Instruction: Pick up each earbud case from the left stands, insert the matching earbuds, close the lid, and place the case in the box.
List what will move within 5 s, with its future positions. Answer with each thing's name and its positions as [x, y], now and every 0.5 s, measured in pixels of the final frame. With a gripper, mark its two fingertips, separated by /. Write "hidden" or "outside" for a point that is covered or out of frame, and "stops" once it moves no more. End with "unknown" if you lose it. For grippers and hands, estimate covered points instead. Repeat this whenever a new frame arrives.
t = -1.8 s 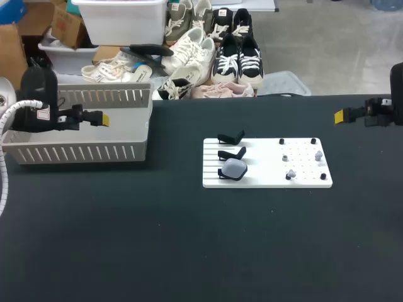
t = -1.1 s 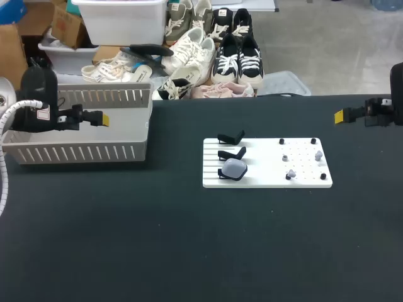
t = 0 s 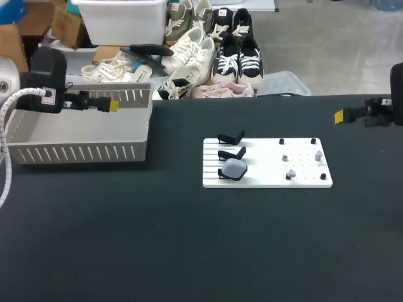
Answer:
robot's left gripper: [89, 103]/[115, 107] [120, 89]/[137, 106] [160, 104]/[165, 130] [185, 119]/[187, 146] [198, 128]/[200, 154] [203, 145]/[206, 167] [210, 152]/[213, 171] [218, 156]/[220, 174] [222, 158]/[224, 176] [224, 160]/[226, 176] [227, 160]/[229, 175]

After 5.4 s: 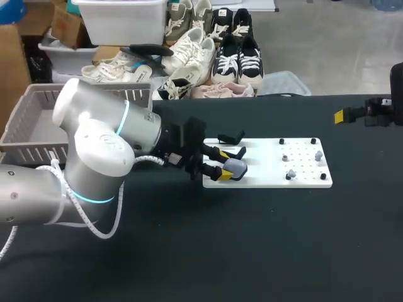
lavender earbud case: [234, 168] [234, 168] [234, 168] [235, 158] [241, 144] [250, 145] [251, 144] [252, 145] [260, 147] [265, 150] [263, 152]
robot's left gripper: [228, 161]/[230, 175] [230, 163]/[231, 176] [230, 166]/[231, 174] [229, 158]/[230, 165] [238, 141]/[238, 150] [248, 144]/[248, 154] [248, 142]/[248, 152] [248, 142]/[248, 152] [256, 142]/[256, 152] [262, 148]/[263, 157] [261, 150]/[261, 160]
robot's right gripper: [337, 119]/[365, 121] [337, 119]/[365, 121] [337, 119]/[365, 121] [337, 119]/[365, 121] [337, 119]/[365, 121] [337, 119]/[365, 121] [337, 119]/[365, 121] [337, 119]/[365, 121] [337, 119]/[365, 121] [333, 121]/[361, 122] [322, 135]/[347, 130]

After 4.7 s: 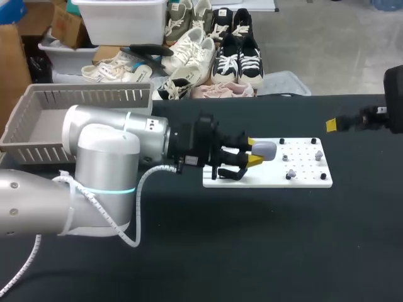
robot's right gripper: [329, 126]/[356, 125] [315, 140]/[340, 134] [297, 157]/[322, 150] [281, 161]/[305, 152] [274, 164]/[299, 153] [268, 162]/[295, 152] [266, 161]/[293, 151] [267, 160]/[294, 150] [265, 157]/[294, 148] [265, 146]/[294, 137] [292, 123]/[321, 110]

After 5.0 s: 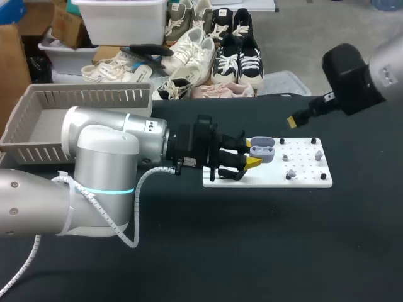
robot's right gripper: [292, 123]/[321, 110] [323, 136]/[355, 119] [318, 148]/[353, 131] [309, 158]/[340, 141] [311, 158]/[330, 148] [313, 158]/[328, 151] [314, 159]/[327, 153] [314, 158]/[327, 152] [314, 159]/[326, 153] [318, 158]/[323, 155] [318, 158]/[323, 155]

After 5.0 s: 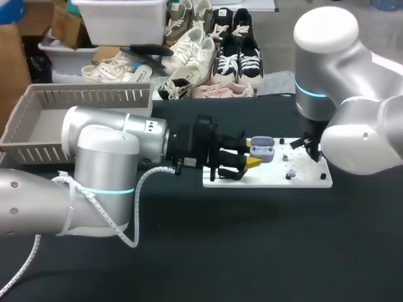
lavender earbud: [319, 154] [322, 151] [332, 151] [332, 148] [341, 141] [341, 143] [328, 137] [321, 132] [316, 127] [312, 122] [295, 129]
robot's right gripper: [318, 158]/[323, 155] [320, 154]/[326, 152] [330, 154]/[336, 153] [330, 151]/[337, 149] [337, 142]/[344, 142] [338, 144]/[344, 145] [329, 139]/[336, 140] [316, 138]/[323, 139] [313, 137]/[320, 138] [309, 125]/[317, 125] [291, 135]/[299, 135]

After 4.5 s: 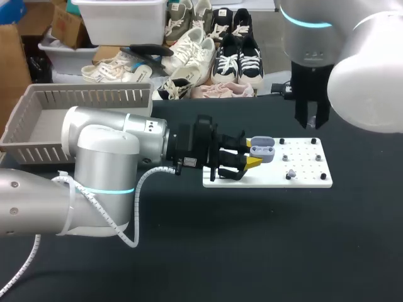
lavender earbud: [312, 122] [295, 129] [277, 135] [266, 140] [264, 142] [263, 143] [266, 145] [266, 145] stops
robot's right gripper: [309, 125]/[317, 125] [291, 135]/[299, 135] [271, 140]/[279, 140] [266, 143]/[274, 143] [264, 144]/[272, 145] [261, 145]/[268, 147] [264, 147]/[271, 148] [265, 147]/[272, 149] [265, 146]/[272, 148] [266, 148]/[273, 149] [266, 150]/[273, 152]

